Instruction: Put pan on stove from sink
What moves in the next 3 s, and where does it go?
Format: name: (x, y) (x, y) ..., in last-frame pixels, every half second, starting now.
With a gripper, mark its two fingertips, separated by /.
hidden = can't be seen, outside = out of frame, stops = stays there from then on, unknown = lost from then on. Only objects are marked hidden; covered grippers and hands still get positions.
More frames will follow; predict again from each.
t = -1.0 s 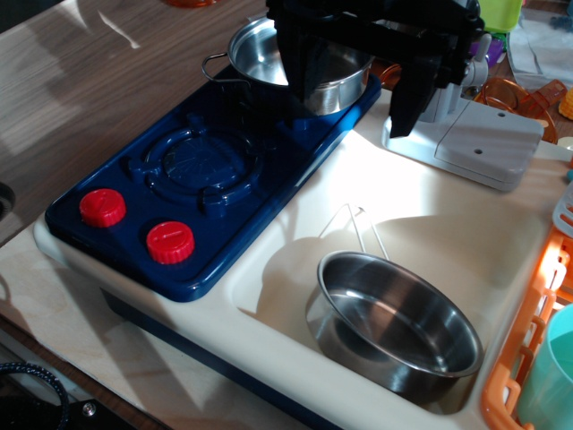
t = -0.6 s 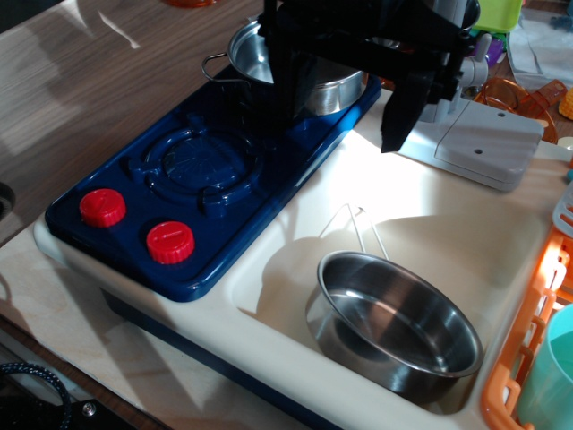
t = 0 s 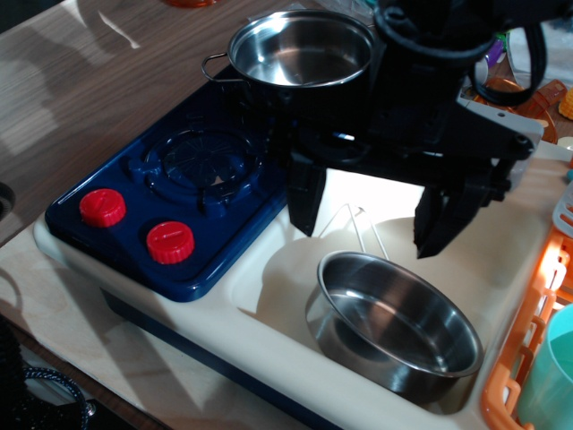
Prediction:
steel pan with long wire handle: (394, 321) (394, 321) (394, 321) (397, 318) (395, 316) (293, 227) (234, 158)
black robot gripper: (308, 236)/(423, 257) (299, 297)/(411, 305) (278, 329)/(373, 326) (302, 335)/(345, 328) (297, 289)/(317, 289) (218, 185)/(235, 190) (190, 108)/(203, 116)

